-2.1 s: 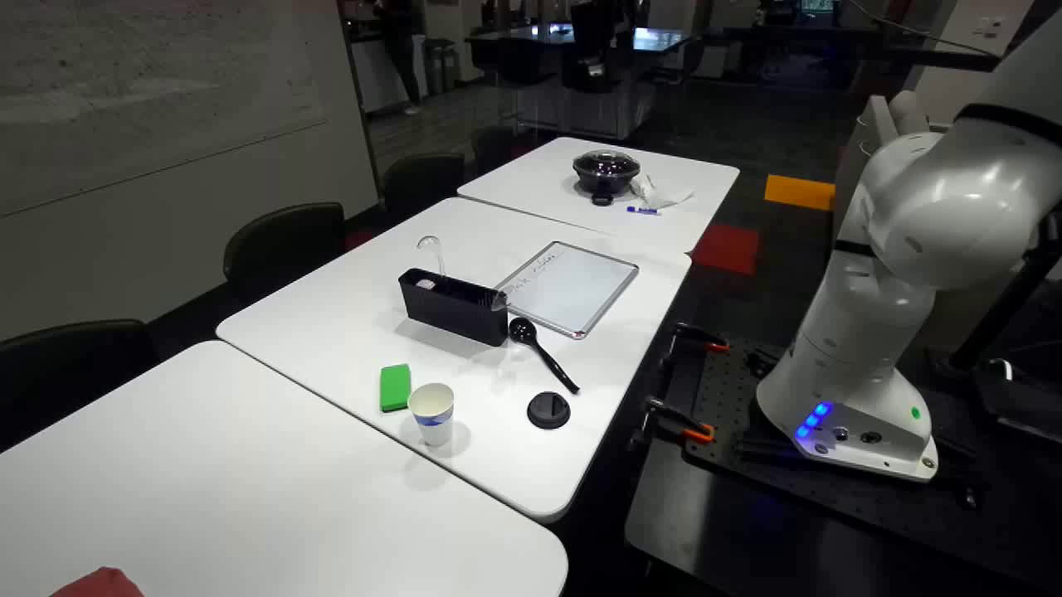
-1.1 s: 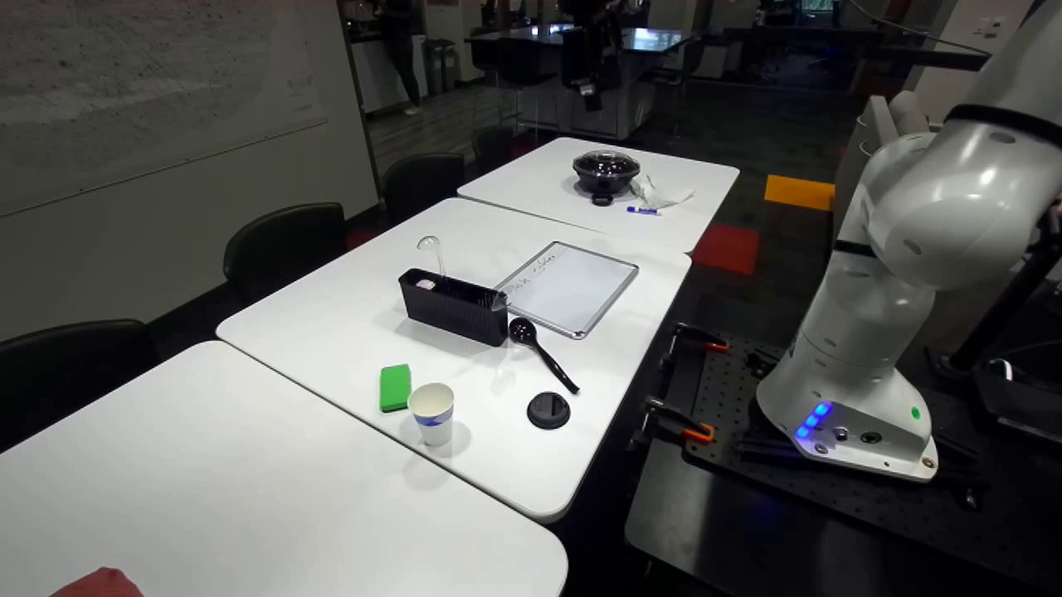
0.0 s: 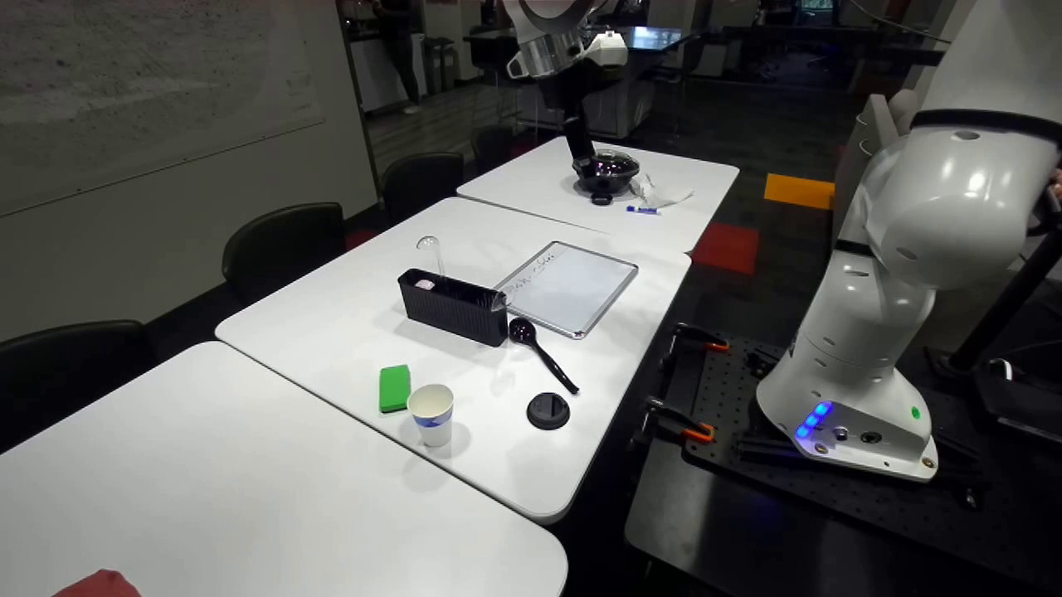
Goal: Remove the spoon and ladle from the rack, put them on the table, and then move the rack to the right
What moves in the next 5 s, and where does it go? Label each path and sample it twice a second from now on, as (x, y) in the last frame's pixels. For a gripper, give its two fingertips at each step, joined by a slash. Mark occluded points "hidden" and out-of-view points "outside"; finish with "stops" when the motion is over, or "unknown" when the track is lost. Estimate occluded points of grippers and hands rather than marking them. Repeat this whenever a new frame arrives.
clear plastic spoon: (501, 300) (501, 300) (501, 300) (501, 300) (501, 300) (501, 300) (501, 300) (501, 298) (500, 291) (478, 294) (456, 297)
gripper: (587, 158)/(589, 177) (529, 196)/(545, 215) (504, 241)/(525, 257) (504, 243)/(524, 259) (495, 261)/(516, 278) (494, 278)/(515, 294) (496, 293)/(510, 303) (503, 298)/(504, 300) (502, 283)/(504, 284) (490, 247)/(493, 248) (479, 264)/(482, 265)

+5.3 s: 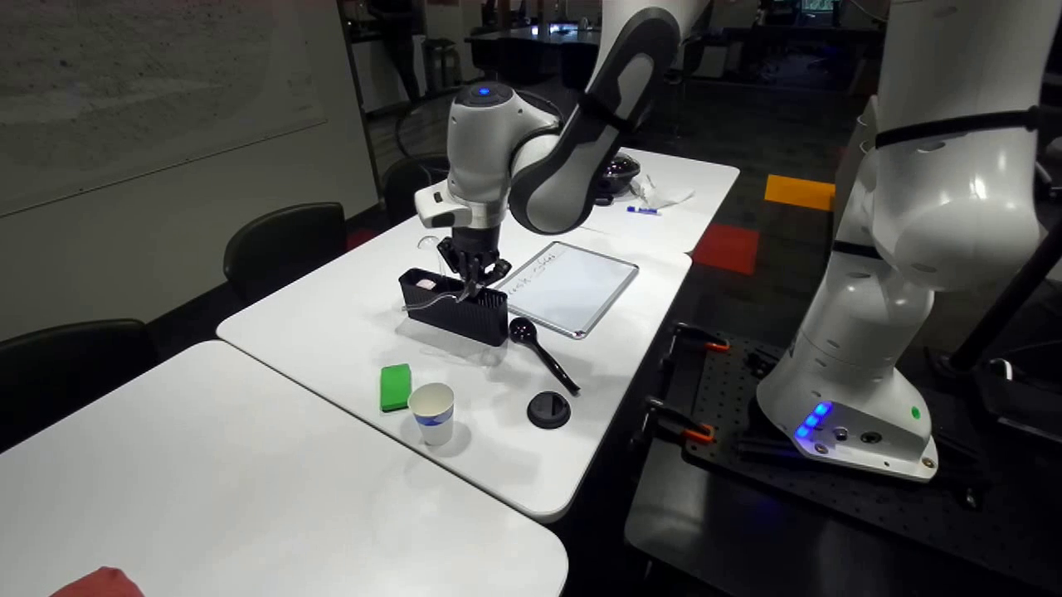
clear plastic spoon: (441, 298) (433, 305) (426, 312) (418, 320) (418, 346) (421, 355) stops
gripper: (469, 290)/(472, 291) (465, 307)/(468, 309) (465, 311)/(468, 313) (447, 322)/(451, 324) (449, 351)/(452, 353) (439, 352)/(442, 355) (453, 367)/(456, 370) (432, 355)/(454, 375) (418, 283)/(447, 318) (432, 220)/(445, 259) (435, 219)/(446, 257)

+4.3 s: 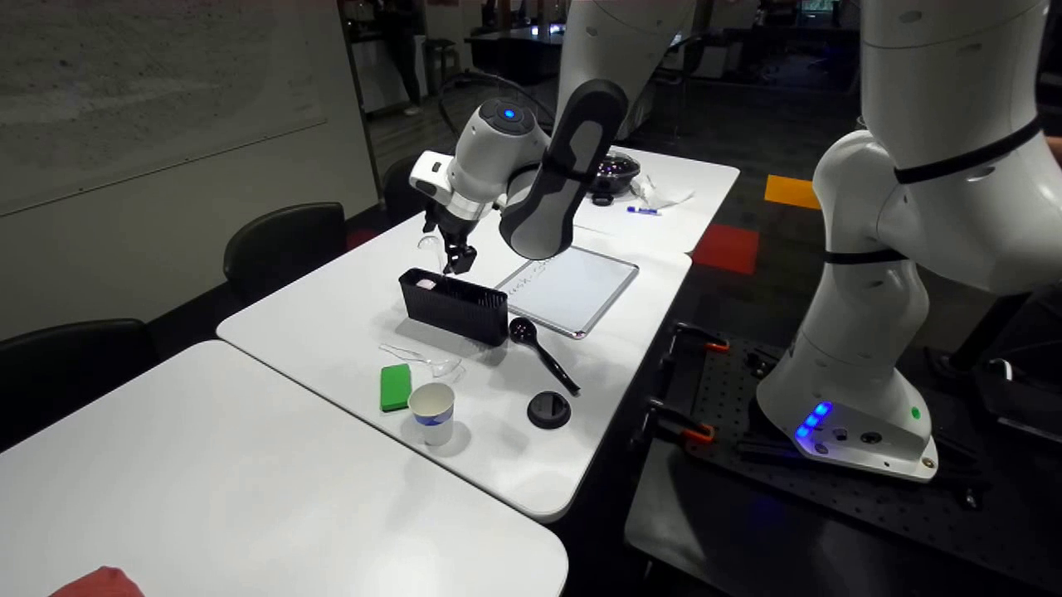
gripper: (427, 231)/(446, 269) (435, 219)/(446, 257) (434, 212)/(440, 252) (439, 202)/(433, 239) (436, 197)/(426, 233) (442, 209)/(419, 236) (439, 213)/(411, 235) (446, 215)/(417, 237) (450, 238)/(421, 259) (445, 243)/(415, 263) (448, 255)/(424, 270)

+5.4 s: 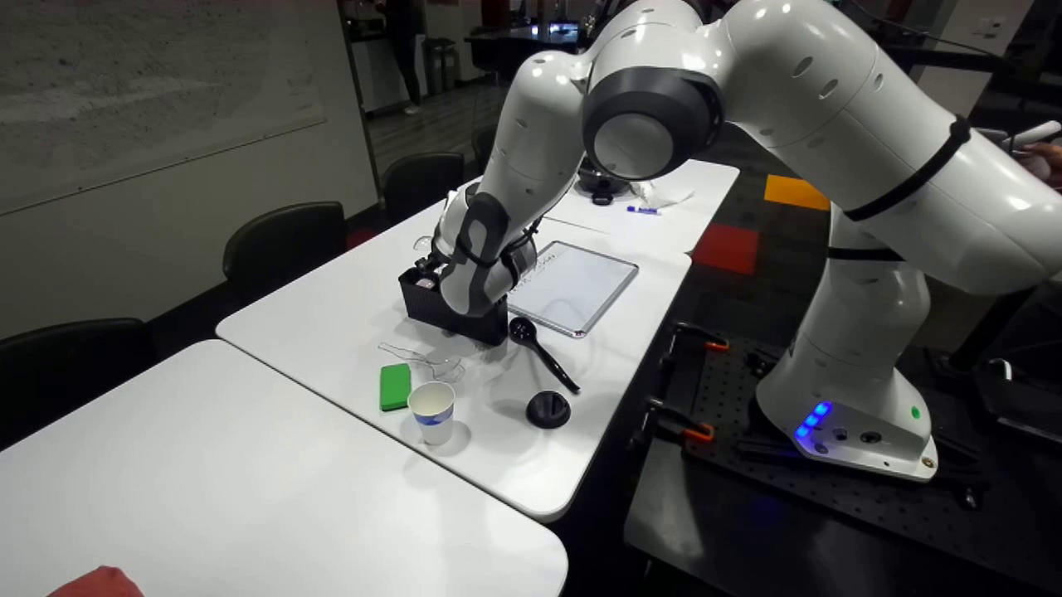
clear plastic ladle: (435, 265) (413, 228) (392, 191) (390, 187) (391, 181) (417, 160) (476, 142) (534, 165) (574, 183) (588, 186) (598, 190)
gripper: (440, 261)/(430, 267) (423, 249)/(421, 250) (405, 189)/(403, 190) (427, 151)/(426, 152) (402, 177)/(400, 178) (433, 152)/(431, 153) (485, 126)/(483, 127) (532, 130)/(531, 131) (571, 158)/(570, 158) (582, 160)/(581, 161) (589, 169)/(588, 170)

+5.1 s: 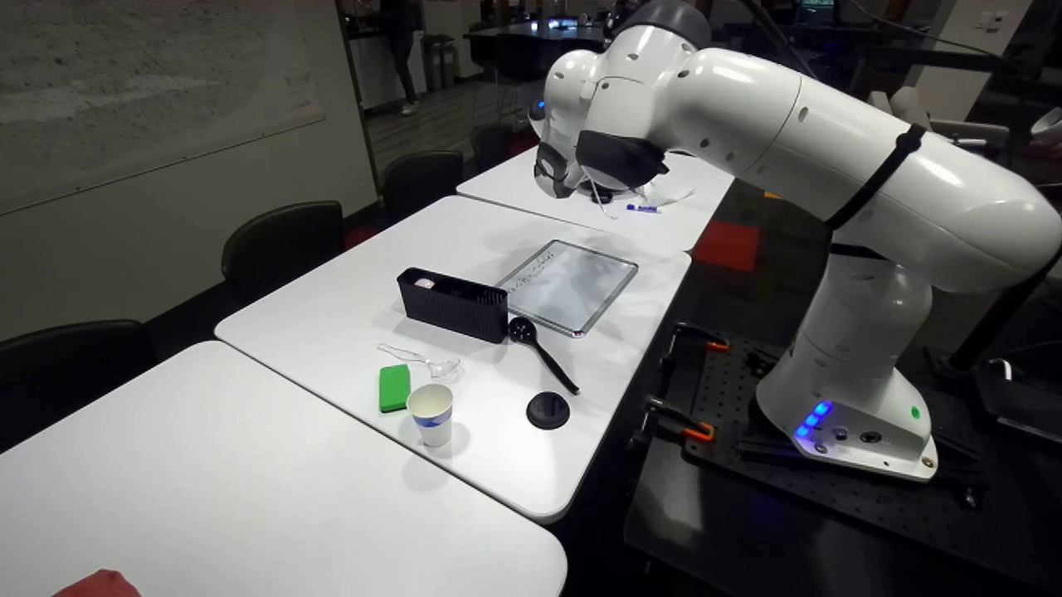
clear plastic ladle: (599, 191) (627, 197) (627, 209) (626, 221) (620, 232) stops
gripper: (592, 170)/(590, 171) (611, 178)/(609, 178) (611, 204)/(609, 204) (609, 218)/(608, 219) (607, 231)/(606, 232) (605, 234)/(601, 238) (603, 221)/(588, 233) (574, 181)/(554, 196) (531, 189)/(511, 204) (504, 201)/(485, 215) (500, 225)/(485, 240)

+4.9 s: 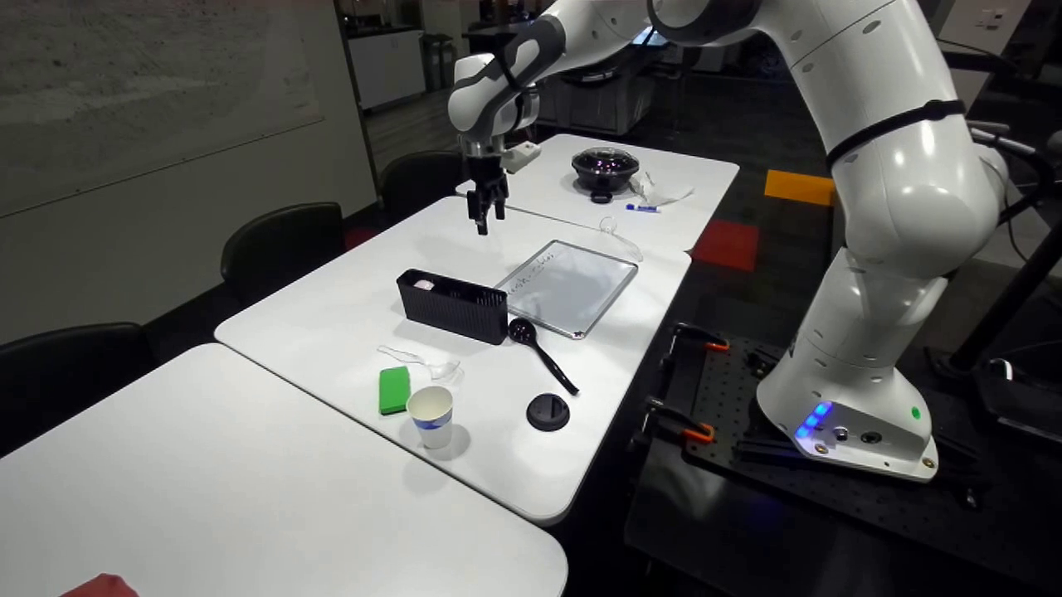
gripper: (499, 219)/(484, 233) (501, 224)/(486, 240) (480, 235)/(467, 251) (454, 265)/(442, 284) (436, 266)/(422, 285) (435, 279)/(419, 299) (444, 280)/(425, 302) (454, 287)/(436, 309) (457, 302)/(447, 317) (456, 309)/(455, 310) (450, 298)/(450, 299)

